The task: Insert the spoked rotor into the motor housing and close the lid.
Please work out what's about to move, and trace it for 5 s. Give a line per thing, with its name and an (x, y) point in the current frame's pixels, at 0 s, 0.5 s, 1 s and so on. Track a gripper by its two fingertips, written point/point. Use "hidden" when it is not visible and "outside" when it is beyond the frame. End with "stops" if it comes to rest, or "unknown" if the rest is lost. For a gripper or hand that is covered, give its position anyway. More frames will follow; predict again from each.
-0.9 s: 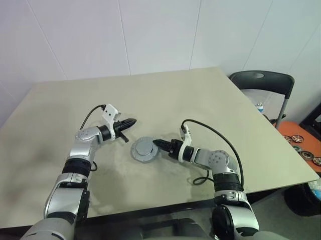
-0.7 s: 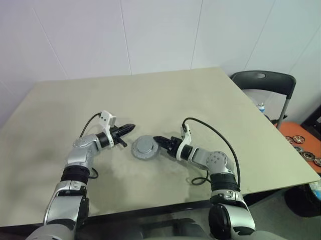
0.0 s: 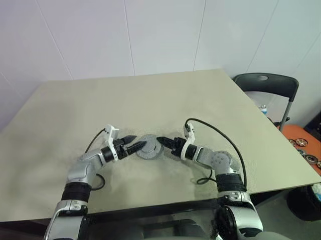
gray round motor housing with lid: (149, 147) (151, 152) (150, 153) (150, 140) (157, 129) (155, 127) (155, 125) (151, 127) (150, 123) (134, 120) (105, 121)
left gripper: (147, 142)/(137, 136) (148, 143)/(138, 135) (149, 143)/(139, 134) (149, 143)/(139, 134) (146, 133)/(137, 130) (148, 125)/(145, 130) (147, 121)/(145, 129) (153, 118)/(151, 127) (149, 116)/(148, 125) (132, 114)/(132, 122) (100, 116)/(102, 122)
right gripper: (156, 138)/(159, 143) (160, 151)/(161, 153) (159, 153)/(160, 155) (160, 139)/(161, 142) (167, 128)/(168, 133) (163, 127)/(165, 131) (162, 125)/(164, 130) (159, 127)/(160, 132) (158, 124)/(160, 130) (158, 122)/(161, 130) (158, 125)/(161, 132)

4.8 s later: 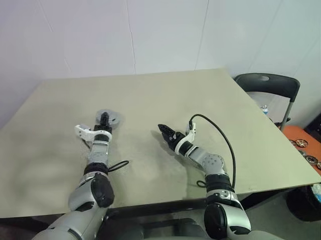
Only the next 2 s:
gray round motor housing with lid: (108, 119) (100, 124) (93, 129) (95, 127) (95, 127)
left gripper: (105, 112)/(107, 120) (92, 122)/(95, 125) (78, 131)/(84, 130) (105, 128)/(102, 126) (136, 130)/(124, 121)
right gripper: (158, 125)/(161, 131) (157, 125)/(160, 132) (156, 126)/(159, 132) (158, 128)/(166, 128) (161, 130)/(175, 122)

